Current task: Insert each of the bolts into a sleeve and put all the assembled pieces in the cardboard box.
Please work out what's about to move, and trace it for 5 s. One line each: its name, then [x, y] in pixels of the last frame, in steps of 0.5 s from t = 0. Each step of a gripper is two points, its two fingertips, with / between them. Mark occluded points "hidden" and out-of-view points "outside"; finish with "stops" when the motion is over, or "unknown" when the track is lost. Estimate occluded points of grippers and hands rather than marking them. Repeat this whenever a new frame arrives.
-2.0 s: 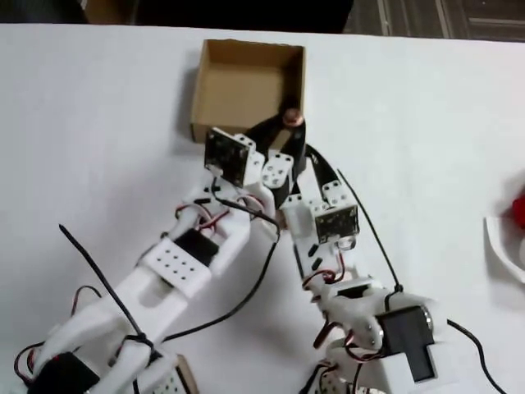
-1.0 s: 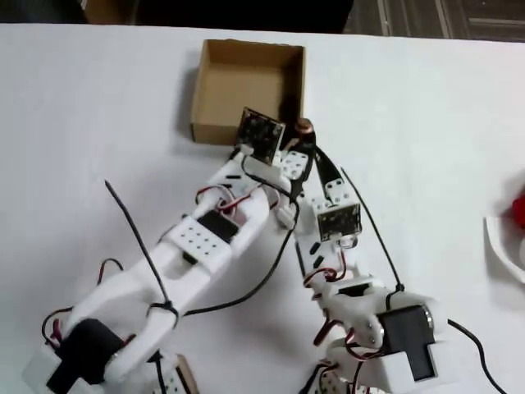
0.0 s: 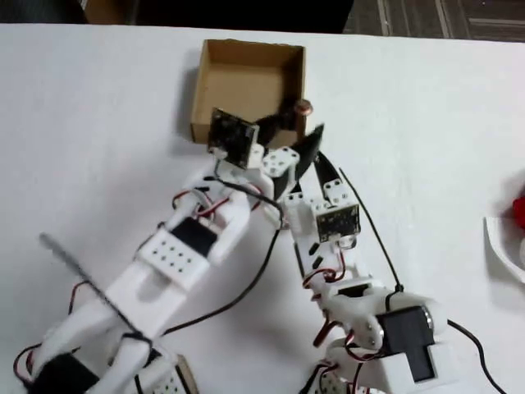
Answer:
copper bolt: [302, 122] [309, 121] [317, 120] [294, 117] [285, 114] [276, 110] stops
black sleeve: [303, 148] [309, 135] [316, 122] [294, 115] hidden hidden hidden hidden hidden hidden [275, 108]
left gripper: [281, 114]/[323, 124] [222, 121]/[250, 126] [163, 129]/[177, 128] [153, 171]/[165, 172] [141, 172]/[153, 172] stops
right gripper: [296, 149]/[313, 146] [303, 133]/[320, 131] [309, 117]/[327, 115] [287, 112]/[304, 112] [279, 107]/[294, 108] [270, 104]/[285, 106] [267, 105]/[282, 106] [268, 107]/[282, 108] [268, 106]/[283, 108] [271, 106]/[292, 109] [276, 114]/[298, 113]

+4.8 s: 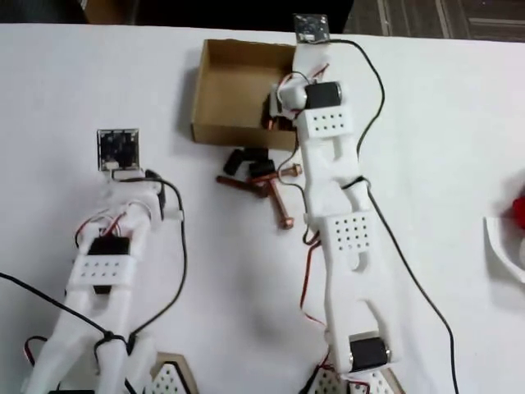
right gripper: [277, 107]/[299, 109] [275, 126]/[295, 119] [254, 140]/[273, 128] [233, 155]/[254, 149] [228, 157]/[249, 158] [227, 159]/[249, 161] [226, 160]/[247, 164] [227, 160]/[244, 166] [227, 156]/[241, 161] [225, 148]/[240, 152] [224, 140]/[239, 143]

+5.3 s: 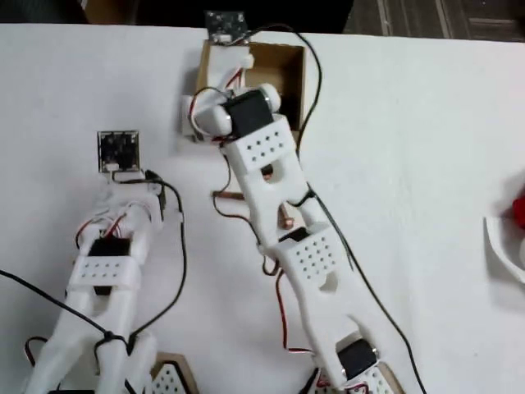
black sleeve: hidden hidden hidden hidden hidden [347, 144] [352, 147] [354, 148] [371, 148] [379, 150] [379, 151]
left gripper: [141, 172]/[153, 172] [141, 172]/[153, 172] [141, 172]/[153, 172] [156, 175]/[167, 176] [181, 179]/[192, 183] [207, 183]/[217, 190] [216, 179]/[226, 189] [219, 181]/[230, 206] [234, 184]/[242, 217] [245, 185]/[249, 218] [248, 183]/[252, 215]
right gripper: [223, 135]/[238, 137] [257, 118]/[272, 121] [311, 116]/[326, 121] [335, 124]/[351, 128] [336, 134]/[353, 137] [337, 145]/[355, 146] [342, 148]/[361, 149] [343, 149]/[363, 149] [360, 148]/[380, 151] [367, 150]/[388, 153] [367, 151]/[388, 154]

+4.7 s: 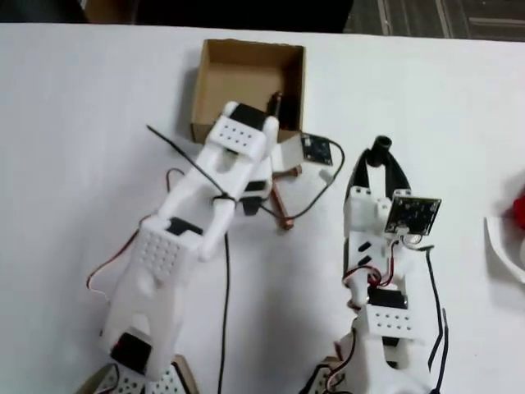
black sleeve: [379, 151] [379, 152] [379, 152] [379, 152] [369, 154] [363, 153] [363, 151] [357, 152] [333, 157] [323, 158] [308, 158]
dark copper bolt: hidden hidden hidden hidden hidden [235, 99] [253, 114] [273, 140] [256, 152] [253, 117] [267, 94]
left gripper: [248, 182]/[251, 214] [249, 184]/[253, 215] [249, 188]/[252, 208] [240, 166]/[246, 177] [226, 130]/[238, 137] [225, 104]/[240, 107] [246, 108]/[261, 111] [266, 130]/[282, 133] [250, 140]/[266, 144] [245, 108]/[263, 112] [259, 86]/[277, 92]
right gripper: [367, 151]/[388, 154] [367, 151]/[388, 154] [367, 151]/[388, 154] [367, 151]/[388, 154] [358, 153]/[378, 155] [351, 153]/[372, 155] [351, 151]/[372, 153] [345, 153]/[366, 154] [322, 159]/[342, 158] [312, 160]/[333, 159] [297, 160]/[317, 158]

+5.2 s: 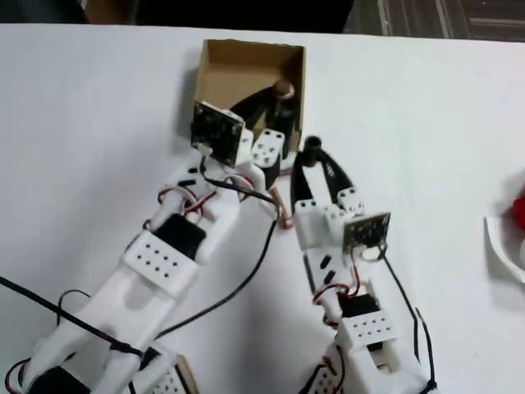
black sleeve: [311, 151] [304, 144] [303, 149] [303, 145] [304, 146] [305, 148] [304, 147] [301, 148] [299, 147] stops
dark copper bolt: [282, 100] [282, 98] [297, 106] [299, 109] [302, 109] [304, 115] [302, 123] [298, 129] [296, 132] stops
left gripper: [274, 90]/[292, 97] [274, 88]/[292, 94] [288, 95]/[307, 103] [290, 99]/[309, 106] [294, 101]/[312, 107] [296, 106]/[314, 111] [294, 115]/[311, 121] [290, 122]/[307, 127] [287, 124]/[304, 129] [283, 122]/[300, 127] [277, 119]/[296, 124]
right gripper: [300, 154]/[321, 152] [294, 147]/[313, 144] [294, 152]/[312, 148] [294, 146]/[312, 143] [295, 148]/[313, 144] [296, 149]/[314, 146] [296, 149]/[313, 146] [292, 150]/[310, 147] [291, 150]/[308, 146] stops

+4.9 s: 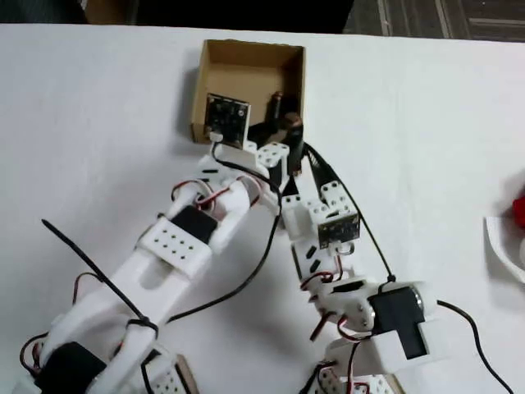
black sleeve: [297, 145] [299, 140] [300, 134] [296, 112] [279, 75] [269, 60] [266, 72] [263, 80] [261, 83] [260, 94] [253, 96]
dark copper bolt: [294, 135] [297, 132] [300, 130] [296, 110] [279, 74] [269, 63] [266, 76] [263, 85] [261, 87] [260, 96] [253, 98]
left gripper: [284, 123]/[301, 128] [250, 103]/[276, 108] [216, 83]/[252, 88] [148, 109]/[200, 110] [125, 153]/[178, 145] [126, 162]/[179, 154] stops
right gripper: [289, 148]/[306, 144] [290, 140]/[308, 137] [291, 133]/[310, 129] [287, 112]/[305, 109] [269, 76]/[288, 76] [261, 62]/[278, 65] [258, 72]/[274, 76] [255, 80]/[272, 83] [253, 83]/[269, 85] [252, 93]/[268, 96] [245, 96]/[261, 98]

